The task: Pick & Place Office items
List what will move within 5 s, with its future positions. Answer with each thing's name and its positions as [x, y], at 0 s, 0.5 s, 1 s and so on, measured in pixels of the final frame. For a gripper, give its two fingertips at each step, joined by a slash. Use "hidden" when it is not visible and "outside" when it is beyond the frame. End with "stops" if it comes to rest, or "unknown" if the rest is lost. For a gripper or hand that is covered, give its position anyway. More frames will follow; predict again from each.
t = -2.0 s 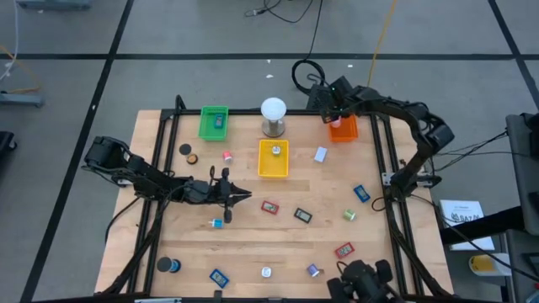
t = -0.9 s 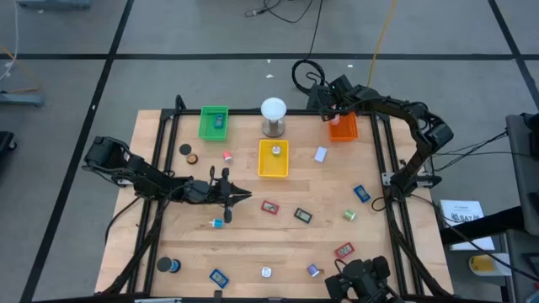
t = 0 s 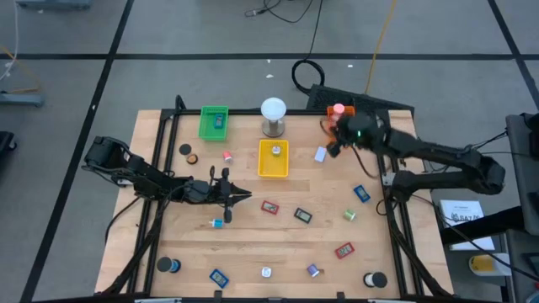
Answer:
robot's left gripper: [252, 194]/[252, 196] [254, 192]/[254, 194] [263, 211]/[262, 213] [245, 234]/[245, 236] [216, 223]/[217, 237] [222, 222]/[223, 235] [231, 223]/[231, 231] [233, 211]/[232, 219] [226, 209]/[226, 217] [231, 207]/[230, 217] [238, 199]/[237, 214]
robot's right gripper: [328, 130]/[329, 130] [313, 152]/[313, 152] [312, 160]/[312, 160] stops

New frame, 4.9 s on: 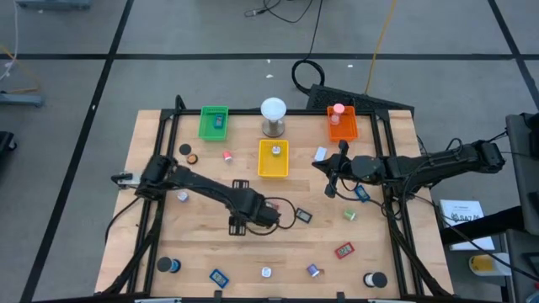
robot's left gripper: [235, 199]/[233, 214] [241, 211]/[241, 222] [240, 221]/[240, 225] [240, 205]/[241, 218] [239, 201]/[241, 218] [240, 201]/[242, 215] [245, 202]/[246, 210] [263, 156]/[267, 162] [268, 145]/[269, 152] stops
robot's right gripper: [312, 164]/[312, 164] [312, 164]/[313, 164] [299, 187]/[299, 187] stops

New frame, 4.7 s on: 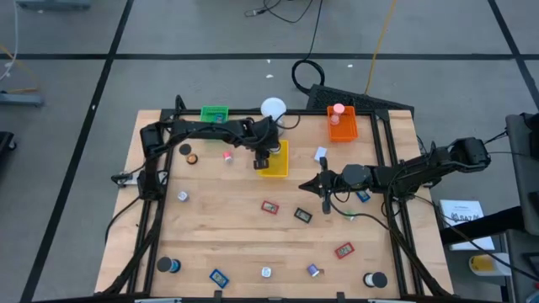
robot's left gripper: [268, 146]/[269, 152] [271, 145]/[271, 152] [270, 143]/[271, 152] [270, 139]/[271, 149] [260, 145]/[260, 148] [241, 161]/[241, 161] [243, 196]/[243, 197] [246, 202]/[246, 203] [248, 195]/[248, 196] stops
robot's right gripper: [299, 187]/[299, 187] [299, 187]/[299, 187] [299, 187]/[299, 187] [299, 187]/[299, 187] [299, 187]/[299, 187] [299, 187]/[299, 187] [299, 187]/[299, 187] [296, 192]/[297, 190] [279, 211]/[283, 198] [272, 217]/[276, 202] [272, 213]/[274, 206]

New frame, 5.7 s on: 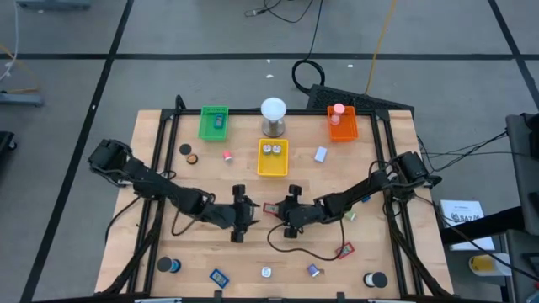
robot's left gripper: [261, 206]/[261, 220] [271, 202]/[270, 221] [271, 206]/[269, 222] [269, 206]/[267, 221] [271, 209]/[270, 220] [266, 209]/[265, 218] [254, 195]/[254, 203] [222, 146]/[228, 151] [215, 124]/[222, 126] [217, 121]/[224, 122] [217, 120]/[224, 122]
robot's right gripper: [274, 214]/[275, 206] [273, 216]/[274, 208] [272, 217]/[273, 209] [271, 220]/[272, 211] [271, 221]/[271, 212] [271, 222]/[271, 211] [285, 216]/[287, 201] [298, 207]/[299, 198] stops

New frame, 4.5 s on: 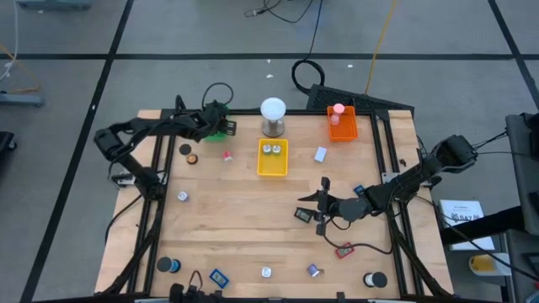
robot's left gripper: [217, 121]/[224, 122] [217, 120]/[224, 122] [215, 120]/[226, 122] [213, 115]/[223, 118] [219, 126]/[222, 127] [209, 132]/[209, 132] [202, 130]/[203, 130] [216, 131]/[216, 131] [241, 172]/[241, 172] [242, 190]/[242, 191] [242, 191]/[242, 191]
robot's right gripper: [297, 207]/[298, 200] [297, 207]/[298, 200] [297, 207]/[298, 200] [297, 207]/[298, 200] [297, 207]/[298, 200] [297, 207]/[298, 200] [297, 207]/[298, 200] [297, 207]/[298, 200] [301, 198]/[301, 198] [319, 202]/[319, 201] [339, 215]/[340, 213]

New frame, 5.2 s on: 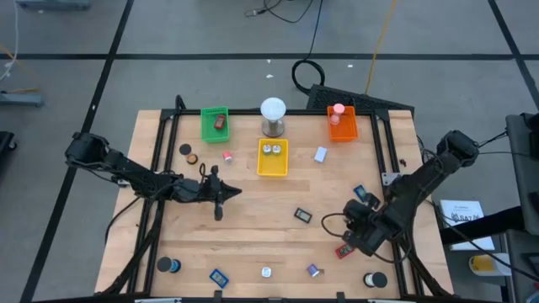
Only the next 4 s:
robot's left gripper: [242, 191]/[242, 192] [242, 193]/[242, 193] [245, 198]/[245, 198] [254, 204]/[254, 205] [254, 206]/[254, 206] [254, 206]/[254, 207] [253, 203]/[253, 204] [246, 196]/[247, 197] [252, 201]/[252, 205]
robot's right gripper: [346, 220]/[349, 214] [354, 219]/[361, 210] [348, 229]/[354, 218] [352, 222]/[359, 211] [355, 216]/[356, 214] [354, 217]/[355, 215] [333, 206]/[334, 203] [285, 208]/[285, 206] [275, 211]/[275, 208]

